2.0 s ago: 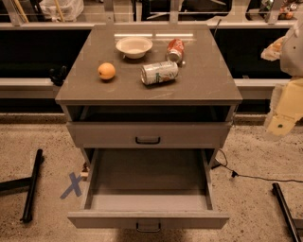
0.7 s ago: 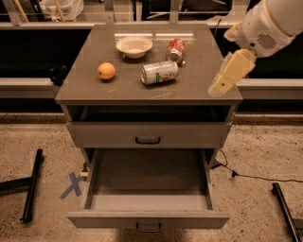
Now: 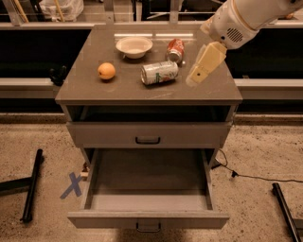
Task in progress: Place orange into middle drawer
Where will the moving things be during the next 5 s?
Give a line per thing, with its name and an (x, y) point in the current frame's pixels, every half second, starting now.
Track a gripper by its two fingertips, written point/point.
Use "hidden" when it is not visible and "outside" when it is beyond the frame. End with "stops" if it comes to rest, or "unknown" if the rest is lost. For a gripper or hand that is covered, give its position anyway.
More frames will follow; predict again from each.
robot gripper with yellow fingers: (190, 84)/(202, 27) (174, 78)/(184, 23) (156, 75)/(164, 25) (140, 79)/(147, 34) (130, 82)/(138, 40) (121, 82)/(130, 42) (113, 82)/(122, 43) (106, 85)/(116, 47) (102, 86)/(114, 50) (101, 89)/(111, 55) (98, 89)/(106, 65)

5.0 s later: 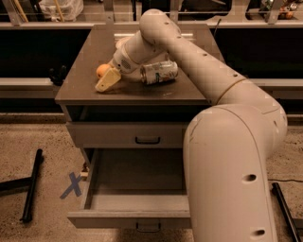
orange: (105, 72) (107, 65) (110, 58) (111, 56) (111, 64) (116, 73) (122, 94) (126, 106) (130, 118) (136, 133) (142, 147)
robot gripper with yellow fingers: (98, 89)/(106, 65) (101, 80)/(109, 57) (103, 71)/(111, 50) (105, 67)/(113, 47) (105, 76)/(113, 56) (109, 85)/(118, 64) (115, 106)/(123, 84) (119, 118)/(128, 96) (123, 130)/(132, 108) (129, 144)/(137, 123) (135, 158)/(143, 138)

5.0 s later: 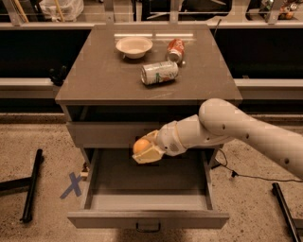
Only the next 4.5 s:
orange: (142, 147) (148, 159) (150, 166) (154, 171) (161, 176) (167, 178) (169, 179) (167, 176) (167, 174) (166, 173)
robot gripper with yellow fingers: (135, 158)/(143, 138) (141, 168)/(147, 150) (143, 175)/(148, 158) (147, 179)/(153, 163) (154, 184)/(161, 169) (159, 185)/(166, 171) (161, 185)/(168, 172) (161, 183)/(167, 170) (159, 181)/(167, 167) (159, 179)/(167, 165)

